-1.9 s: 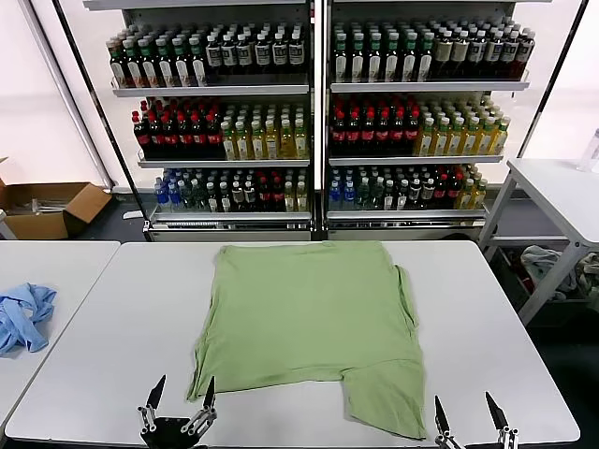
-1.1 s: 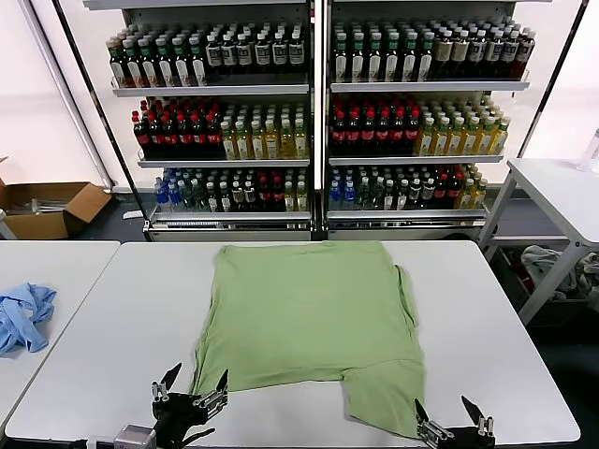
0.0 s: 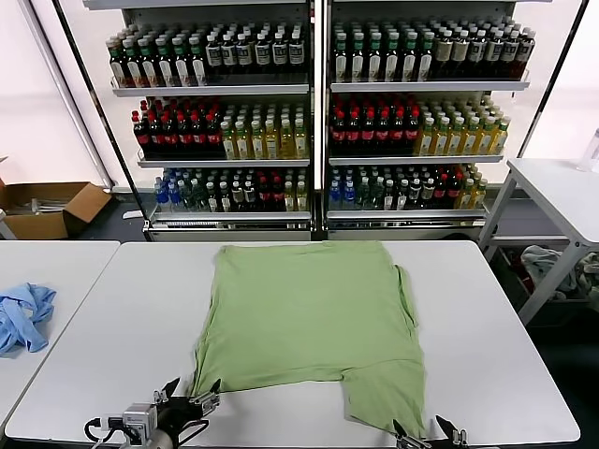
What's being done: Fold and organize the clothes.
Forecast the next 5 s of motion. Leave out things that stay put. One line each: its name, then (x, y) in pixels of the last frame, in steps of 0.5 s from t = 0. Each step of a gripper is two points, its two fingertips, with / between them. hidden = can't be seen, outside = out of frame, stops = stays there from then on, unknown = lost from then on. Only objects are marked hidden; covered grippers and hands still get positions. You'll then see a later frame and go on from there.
green shirt: (313, 323) (313, 323) (313, 323) (313, 317) (311, 300) (310, 292) stops
robot's left gripper: (179, 382)/(219, 382) (190, 386)/(212, 386) (208, 389)/(210, 389) (205, 354)/(207, 354) (205, 313)/(207, 313) (210, 296)/(212, 296) (214, 293)/(216, 293) (205, 283)/(220, 284) (187, 288)/(223, 291) (196, 323)/(232, 326) (193, 326)/(228, 328)
robot's right gripper: (434, 421)/(393, 423) (420, 419)/(398, 421) (407, 412)/(404, 412) (413, 365)/(411, 365) (409, 318)/(407, 318) (395, 276)/(393, 277) (386, 268)/(384, 269) (398, 256)/(382, 260) (415, 282)/(381, 289) (422, 323)/(387, 328) (427, 325)/(395, 328)

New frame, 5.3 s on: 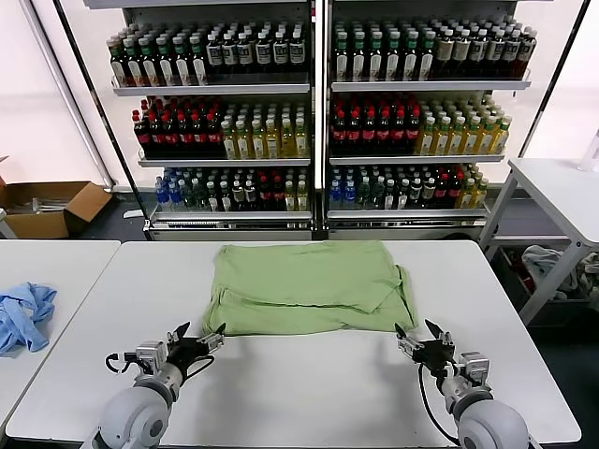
green shirt: (310, 289) (310, 289) (310, 289) (310, 290) (311, 296) (307, 315) (304, 338) (302, 361) stops
robot's left gripper: (191, 324)/(225, 324) (194, 325)/(223, 324) (200, 327)/(223, 327) (212, 327)/(216, 327) (203, 330)/(204, 331) (187, 356)/(189, 356) (171, 396)/(173, 396) (154, 411)/(172, 412) (138, 370)/(186, 371) (156, 317)/(202, 319) (172, 292)/(213, 297)
robot's right gripper: (425, 322)/(395, 324) (415, 316)/(393, 319) (409, 318)/(395, 320) (408, 317)/(405, 318) (411, 323)/(408, 324) (409, 366)/(406, 367) (418, 399)/(415, 401) (432, 404)/(411, 412) (456, 348)/(413, 360) (458, 280)/(416, 289) (421, 255)/(387, 263)

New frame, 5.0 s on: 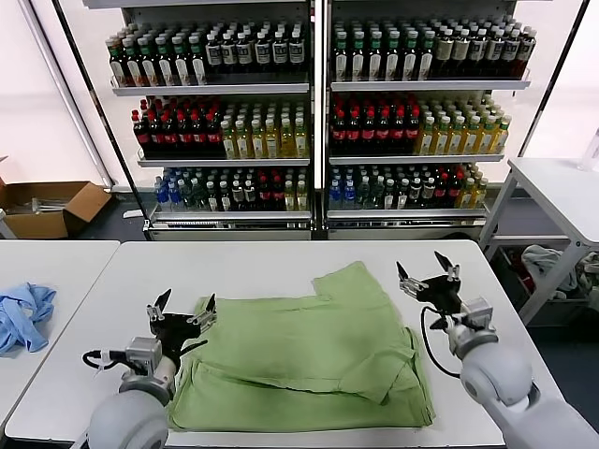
green shirt: (302, 361) (302, 361) (302, 361) (302, 361) (302, 361) (302, 361) (302, 361) (301, 360) (300, 368) (299, 376) (299, 381)
robot's left gripper: (172, 292)/(213, 297) (184, 283)/(221, 289) (183, 286)/(217, 290) (179, 295)/(212, 298) (182, 302)/(212, 305) (198, 308)/(211, 309) (207, 307)/(208, 307) (203, 294)/(205, 295) (197, 302)/(199, 303) (194, 325)/(196, 326) (192, 341)/(194, 342)
robot's right gripper: (421, 255)/(387, 263) (381, 255)/(352, 263) (376, 262)/(349, 269) (377, 266)/(351, 273) (374, 273)/(348, 280) (365, 280)/(352, 284) (360, 281)/(359, 281) (366, 274)/(364, 275) (376, 289)/(374, 290) (375, 317)/(373, 319) (385, 339)/(383, 341)

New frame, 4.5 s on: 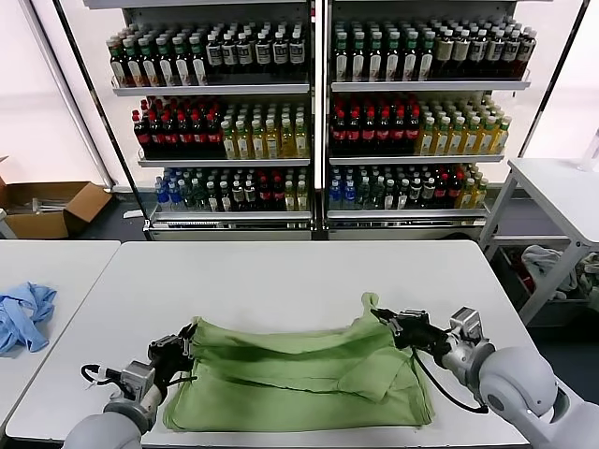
robot's left gripper: (194, 325)/(196, 326) (192, 341)/(194, 342) (186, 355)/(188, 355) (186, 362)/(188, 363) (169, 364)/(191, 372) (142, 336)/(186, 349) (141, 357)/(186, 358) (144, 377)/(188, 372) (165, 384)/(206, 378) (182, 385)/(213, 380) (201, 379)/(209, 378)
robot's right gripper: (375, 317)/(373, 319) (385, 339)/(383, 341) (389, 362)/(387, 363) (394, 376)/(387, 381) (426, 363)/(397, 374) (458, 334)/(419, 344) (481, 326)/(440, 330) (533, 329)/(489, 326) (554, 330)/(508, 324) (558, 330)/(512, 323) (553, 327)/(507, 321)

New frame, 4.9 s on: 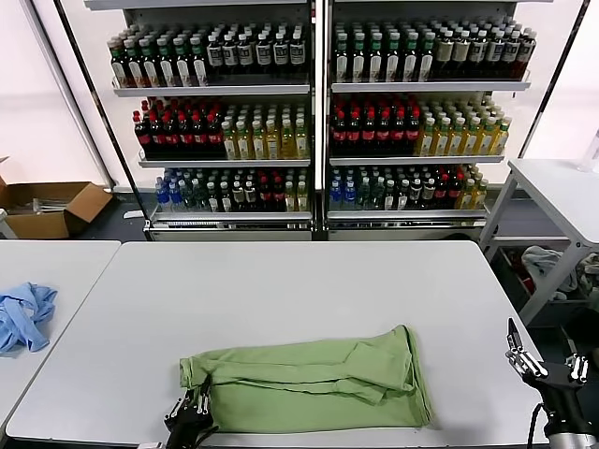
green shirt: (305, 387) (249, 374) (193, 361) (184, 357) (206, 358) (215, 360) stops
robot's left gripper: (198, 381)/(211, 379) (187, 357)/(190, 356) (99, 325)/(102, 324) (106, 309)/(109, 308) (186, 314)/(189, 314) (235, 331)/(238, 332) (247, 333)/(267, 340) (252, 323)/(294, 341) (177, 322)/(218, 330) (148, 342)/(186, 343) (152, 353)/(189, 352)
robot's right gripper: (555, 328)/(509, 321) (550, 324)/(504, 317) (546, 322)/(501, 315) (542, 321)/(497, 315) (537, 321)/(492, 315) stops

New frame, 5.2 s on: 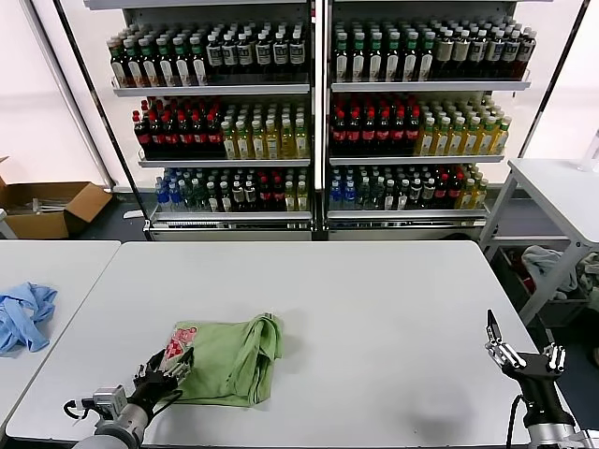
green shirt: (217, 362) (220, 362) (160, 340) (99, 319) (132, 332) (165, 345) (195, 337) (217, 337) stops
robot's left gripper: (162, 354)/(193, 352) (180, 355)/(189, 354) (169, 340)/(172, 340) (71, 287)/(75, 287) (140, 313)/(144, 313) (208, 338)/(211, 339) (244, 322)/(248, 324) (245, 297)/(271, 308) (214, 270)/(257, 285) (194, 261)/(241, 274) (190, 265)/(237, 276)
robot's right gripper: (534, 318)/(489, 313) (534, 318)/(489, 313) (535, 315)/(490, 310) (531, 313)/(487, 308) (534, 313)/(489, 308) (528, 313)/(484, 308) (524, 312)/(480, 307) (511, 309)/(467, 306) (420, 300)/(384, 303) (323, 320)/(291, 326) (288, 334)/(256, 340)

